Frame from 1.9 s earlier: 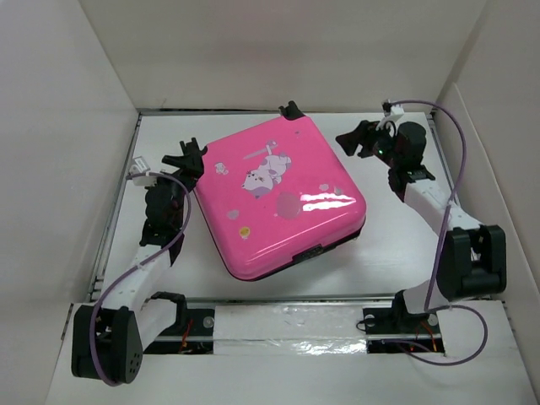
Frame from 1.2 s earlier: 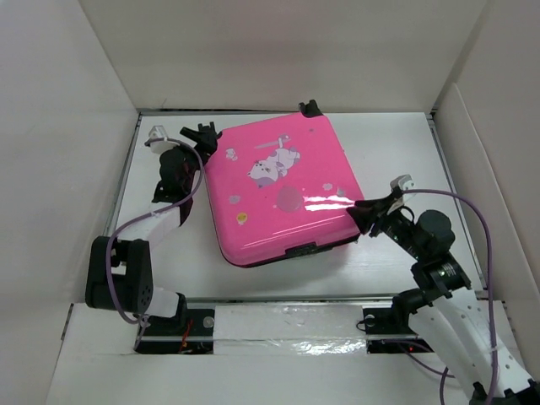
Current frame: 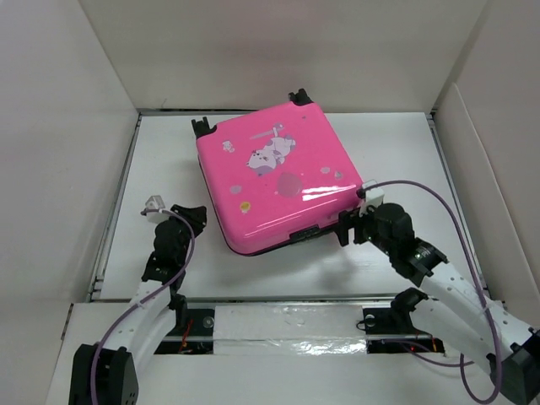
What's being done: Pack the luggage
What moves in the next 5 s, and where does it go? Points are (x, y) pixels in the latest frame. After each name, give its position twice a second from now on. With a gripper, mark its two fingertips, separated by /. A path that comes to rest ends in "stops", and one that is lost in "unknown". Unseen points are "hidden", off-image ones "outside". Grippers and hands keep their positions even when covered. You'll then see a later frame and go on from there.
pink hard-shell suitcase: (278, 175) (279, 173) (279, 173) (280, 173) (281, 172) (291, 175) (303, 181) (313, 186) stops
robot's left gripper: (199, 210)/(202, 207) (218, 224)/(219, 223) (225, 233)/(227, 232) (227, 234)/(229, 233) (230, 232)/(232, 231) (249, 227)/(251, 227) (238, 219)/(242, 218) (208, 177)/(225, 164) (223, 146)/(238, 130) (229, 131)/(240, 116) (236, 125)/(240, 116)
robot's right gripper: (334, 224)/(357, 215) (354, 226)/(358, 225) (353, 218)/(366, 215) (353, 216)/(359, 215) (350, 218)/(350, 218) (299, 252)/(299, 252) (248, 254)/(248, 254) (270, 274)/(270, 274) stops

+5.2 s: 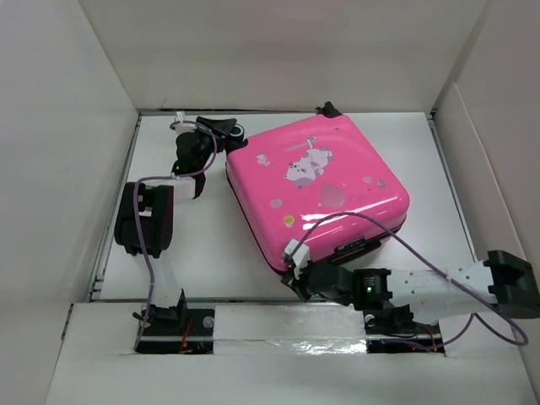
pink hard-shell suitcase: (316, 189) (285, 176) (292, 175) (326, 171) (342, 162) (346, 163) (347, 164) (348, 165) (348, 165) (348, 163) (349, 158)
robot's left gripper: (229, 129)/(233, 121) (175, 174)/(178, 165) (186, 189)/(191, 181) (245, 196)/(252, 192) (280, 201)/(289, 199) (261, 182)/(280, 176) (222, 138)/(246, 136) (235, 129)/(260, 143) (246, 145)/(265, 158) (251, 141)/(262, 150) (253, 147)/(266, 153)
robot's right gripper: (281, 275)/(281, 275) (318, 251)/(318, 251) (289, 245)/(289, 245) (275, 240)/(275, 240) (295, 241)/(295, 241) (309, 245)/(309, 245) (310, 248)/(310, 248) (314, 249)/(314, 249) (314, 250)/(314, 250) (316, 247)/(316, 247) (339, 229)/(339, 229)

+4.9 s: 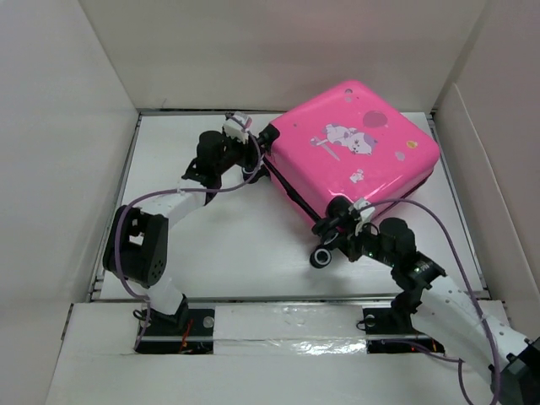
pink hard-shell suitcase: (349, 159) (348, 152) (355, 151) (350, 159) (346, 162) (339, 167) (347, 159) (352, 155) stops
robot's left gripper: (252, 145)/(265, 151) (268, 165)/(281, 169) (282, 173)/(293, 175) (293, 198)/(304, 200) (293, 204)/(303, 207) (289, 205)/(299, 206) (323, 216)/(330, 217) (320, 213)/(332, 218) (317, 218)/(328, 226) (312, 218)/(321, 225) (310, 219)/(319, 226)
robot's right gripper: (331, 237)/(331, 237) (365, 217)/(365, 217) (352, 211)/(352, 211) (291, 213)/(291, 213) (282, 219)/(282, 219) (274, 218)/(274, 218) (311, 231)/(319, 224) (319, 228)/(335, 216) (314, 221)/(332, 203) (313, 222)/(332, 204) (306, 223)/(325, 205)

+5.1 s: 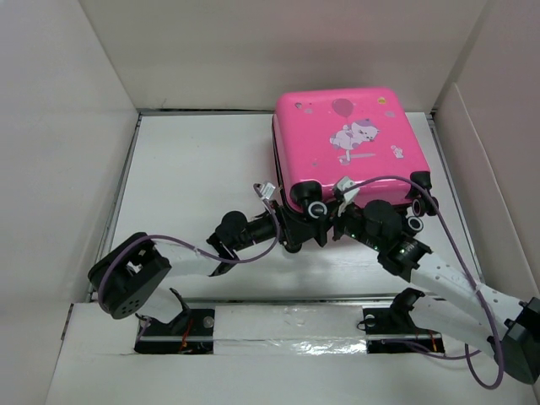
pink hard-shell suitcase: (350, 155) (349, 155) (349, 155) (347, 154) (347, 154) (348, 153) (349, 152) (349, 155) (350, 165) stops
robot's left gripper: (311, 221)/(320, 228) (307, 217)/(316, 223) (286, 223)/(292, 225) (294, 217)/(303, 220) (292, 216)/(302, 219) (295, 210)/(300, 210) (297, 208)/(300, 208) (293, 211)/(296, 211) (249, 189)/(251, 188) (270, 208)/(272, 209) (280, 225)/(284, 228)
robot's right gripper: (303, 223)/(321, 205) (300, 214)/(313, 202) (299, 213)/(312, 202) (290, 212)/(302, 201) (291, 211)/(303, 200) (292, 208)/(305, 198) (291, 208)/(304, 197) (294, 212)/(307, 201) (310, 232)/(322, 219) (304, 233)/(315, 218) (303, 232)/(315, 218)

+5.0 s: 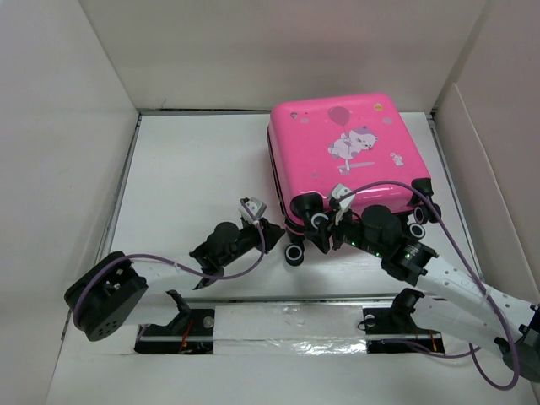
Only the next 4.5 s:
pink hard-shell suitcase: (348, 166) (348, 166) (348, 166) (348, 166) (348, 166) (348, 166) (349, 166) (352, 166) (347, 169) (321, 173)
robot's left gripper: (280, 225)/(284, 228) (284, 219)/(287, 221) (277, 207)/(279, 209) (274, 206)/(277, 208) (276, 219)/(280, 222) (279, 214)/(283, 217) (281, 212)/(285, 214) (282, 199)/(283, 200) (236, 186)/(254, 184) (190, 187)/(211, 179)
robot's right gripper: (303, 232)/(315, 218) (303, 232)/(315, 218) (303, 233)/(314, 219) (303, 233)/(314, 219) (303, 233)/(314, 219) (303, 233)/(314, 219) (303, 234)/(314, 219) (304, 231)/(315, 217) (294, 231)/(305, 217) (243, 225)/(259, 196)

